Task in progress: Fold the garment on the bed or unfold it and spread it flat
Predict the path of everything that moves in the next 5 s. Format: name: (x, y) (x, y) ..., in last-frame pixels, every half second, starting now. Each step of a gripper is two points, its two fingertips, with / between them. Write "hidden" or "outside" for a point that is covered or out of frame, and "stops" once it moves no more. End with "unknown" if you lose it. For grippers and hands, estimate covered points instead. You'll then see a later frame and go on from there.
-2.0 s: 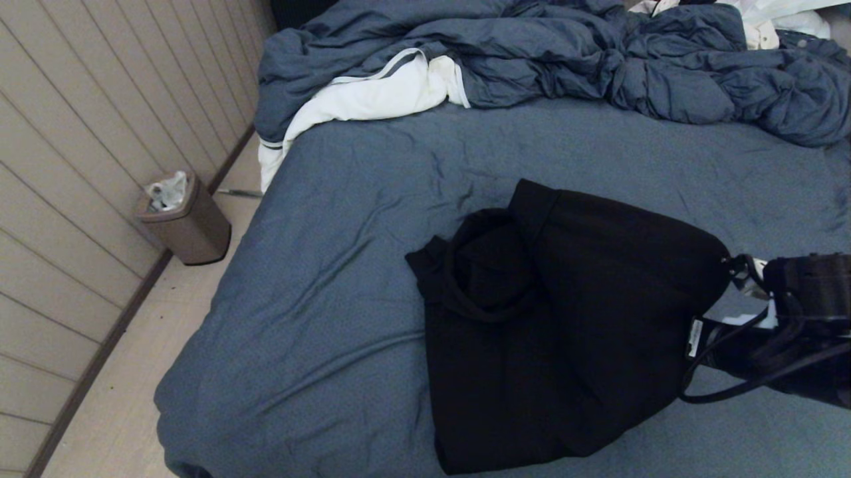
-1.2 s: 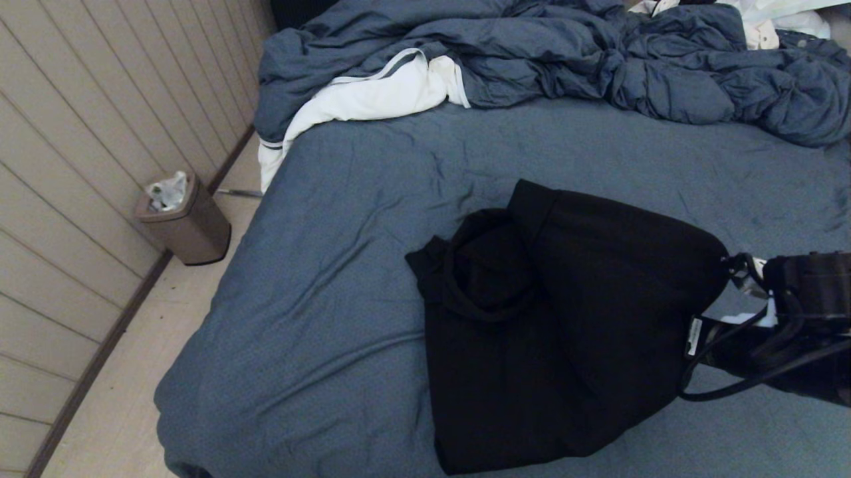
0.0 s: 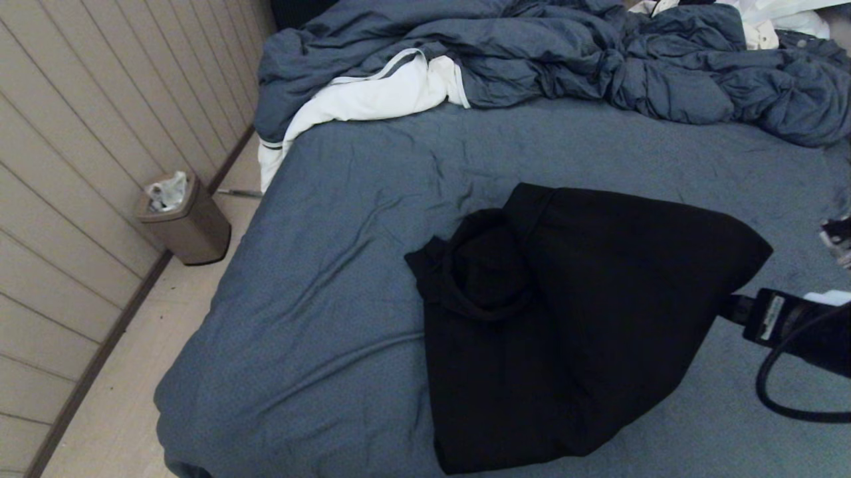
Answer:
black hoodie: (573, 321) (577, 326) (584, 337) (588, 343) stops
robot's left gripper: outside outside outside outside (23, 360)/(25, 360) (245, 345)/(246, 345) (296, 363)/(298, 363) (329, 378)/(330, 378) (361, 382)/(363, 382) (393, 384)/(395, 384) (408, 364)/(429, 359)
robot's right gripper: (693, 301)/(761, 321) (759, 250)/(838, 275) (704, 246)/(749, 257) (648, 211)/(705, 227) (609, 167)/(671, 186) (586, 155)/(646, 170) (593, 146)/(655, 163) (590, 148)/(652, 165) (596, 163)/(642, 171) (620, 167)/(621, 167) (618, 168)/(620, 168)

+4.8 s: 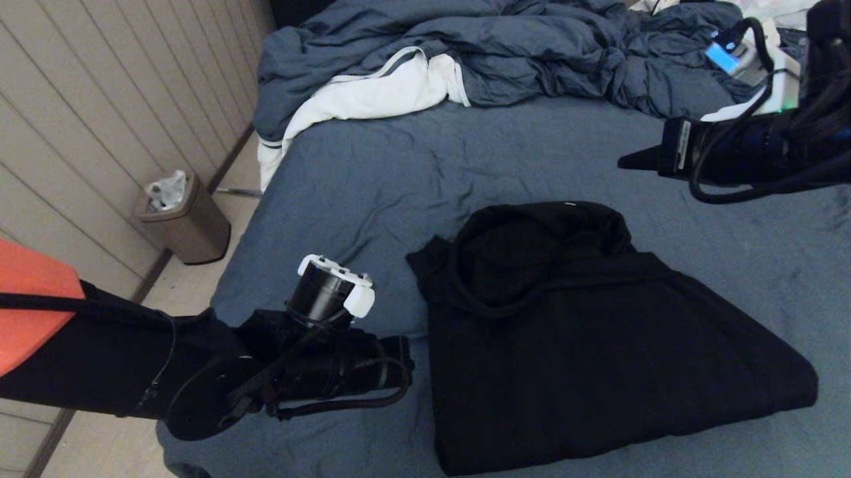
black hoodie: (588, 343) (588, 343) (588, 343) (588, 343) (588, 343) (576, 345) (538, 347) (511, 348) (506, 348) stops
robot's left gripper: (410, 366)/(414, 366) (410, 363)/(448, 354) (427, 368)/(479, 357) (439, 372)/(493, 363) (465, 372)/(469, 371) (453, 371)/(455, 370) (390, 356)/(392, 355) (360, 347)/(362, 346) (351, 339)/(377, 326) (280, 292)/(313, 267) (297, 289)/(298, 289)
robot's right gripper: (619, 167)/(621, 167) (616, 170)/(617, 170) (610, 175)/(612, 176) (609, 179)/(611, 179) (607, 181)/(609, 182) (606, 183)/(608, 183) (606, 184)/(608, 184) (605, 185)/(607, 185) (606, 185)/(608, 186) (602, 188)/(604, 188) (540, 228)/(541, 228)

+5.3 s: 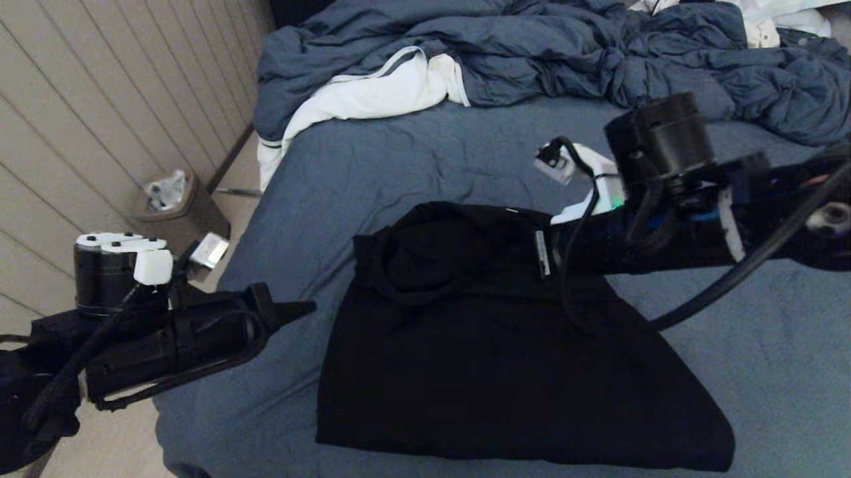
robot's left gripper: (314, 307)/(314, 307) (329, 326)/(330, 325) (340, 341)/(341, 340) (342, 341)/(343, 341) (346, 348)/(347, 347) (347, 350)/(348, 349) (346, 347)/(346, 346) (317, 314)/(317, 313) (300, 311)/(301, 310) (311, 320)/(312, 320) (303, 317)/(320, 307)
robot's right gripper: (503, 264)/(505, 264) (439, 324)/(441, 323) (424, 311)/(426, 310) (436, 236)/(438, 236) (515, 202)/(517, 202) (530, 177)/(531, 177) (559, 128)/(561, 128) (576, 223)/(578, 224) (578, 252)/(580, 253) (564, 263)/(566, 264) (566, 259)/(568, 259)

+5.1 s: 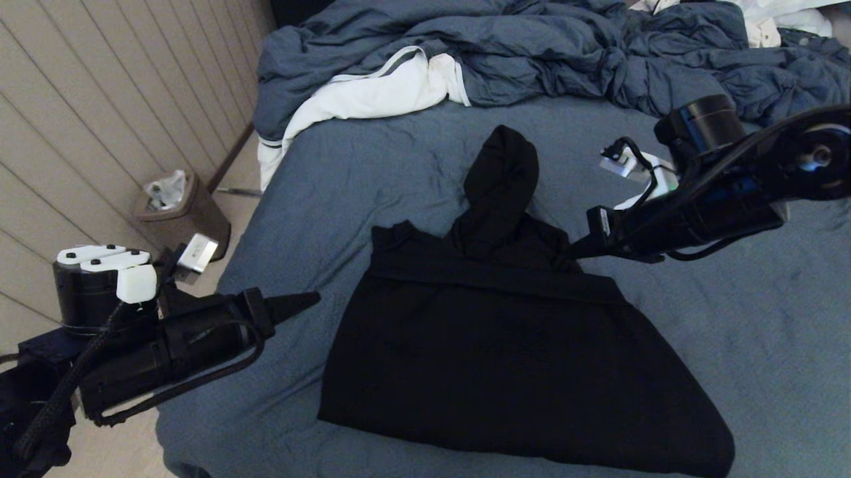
black hoodie: (509, 339) (509, 339) (509, 339) (508, 338) (503, 334) (493, 325) (483, 317) stops
robot's left gripper: (297, 309)/(320, 295) (338, 273)/(375, 251) (387, 291)/(434, 279) (369, 294)/(416, 288) (386, 305)/(418, 302) (427, 327)/(431, 328) (384, 273)/(388, 273) (375, 267)/(379, 267) (367, 285)/(394, 284) (352, 253)/(397, 249) (363, 247)/(413, 243)

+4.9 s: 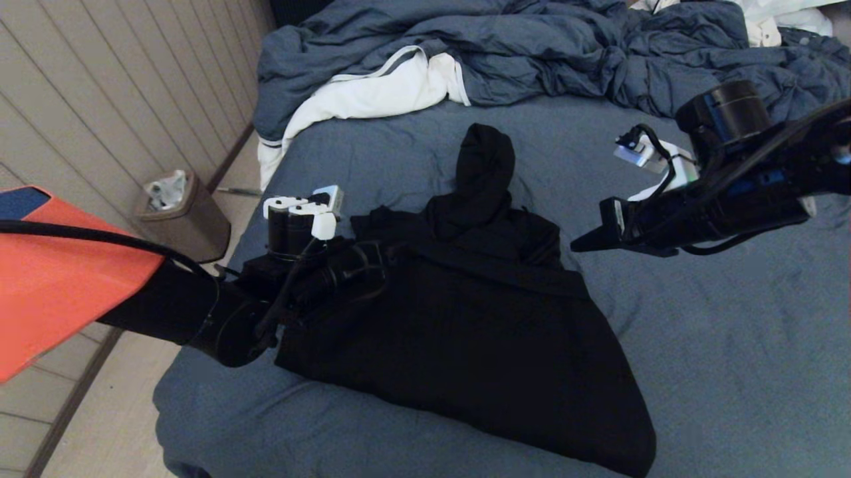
black hoodie: (480, 316) (480, 316) (480, 316) (480, 316) (480, 316) (475, 322) (463, 337) (456, 346) stops
robot's left gripper: (362, 248)/(410, 244) (372, 247)/(407, 244) (387, 239)/(388, 239) (386, 229)/(388, 229) (403, 281)/(404, 281) (372, 371)/(373, 372) outside outside outside outside outside
robot's right gripper: (574, 252)/(576, 252) (572, 254)/(574, 254) (572, 254)/(574, 254) (572, 254)/(574, 254) (575, 249)/(577, 249) (577, 247)/(579, 248) (576, 250)/(578, 250) (571, 255)/(572, 255) (534, 292)/(536, 292) (490, 342)/(492, 341) (472, 375)/(473, 374)

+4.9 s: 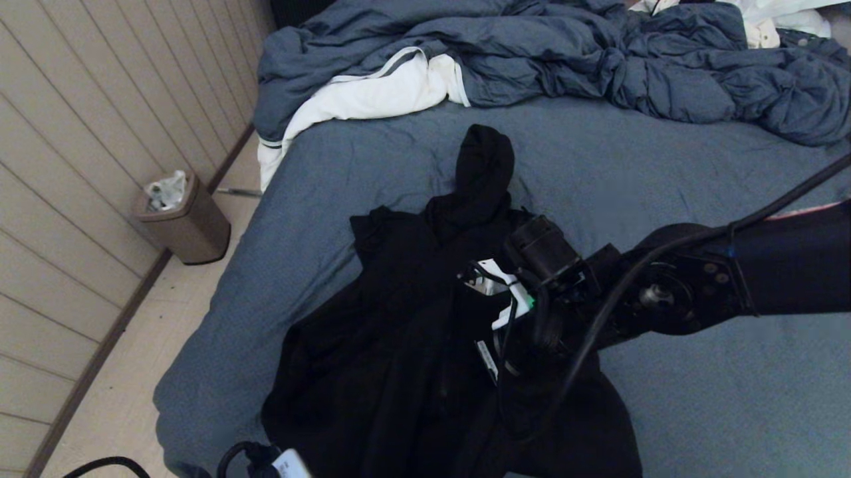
robot's left gripper: outside outside outside outside outside (324, 410)/(350, 428) (318, 336)/(375, 352) (364, 328)/(431, 342) (395, 327)/(461, 346) (429, 296)/(494, 310) (428, 283)/(492, 291)
robot's right gripper: (473, 374)/(475, 373) (494, 315)/(496, 315) (476, 287)/(477, 287) (454, 357)/(455, 357) (450, 425)/(452, 424) (451, 425)/(452, 424) (454, 425)/(456, 424) (504, 302)/(505, 302) (503, 290)/(505, 290) (497, 285)/(531, 277) (500, 276)/(549, 267)

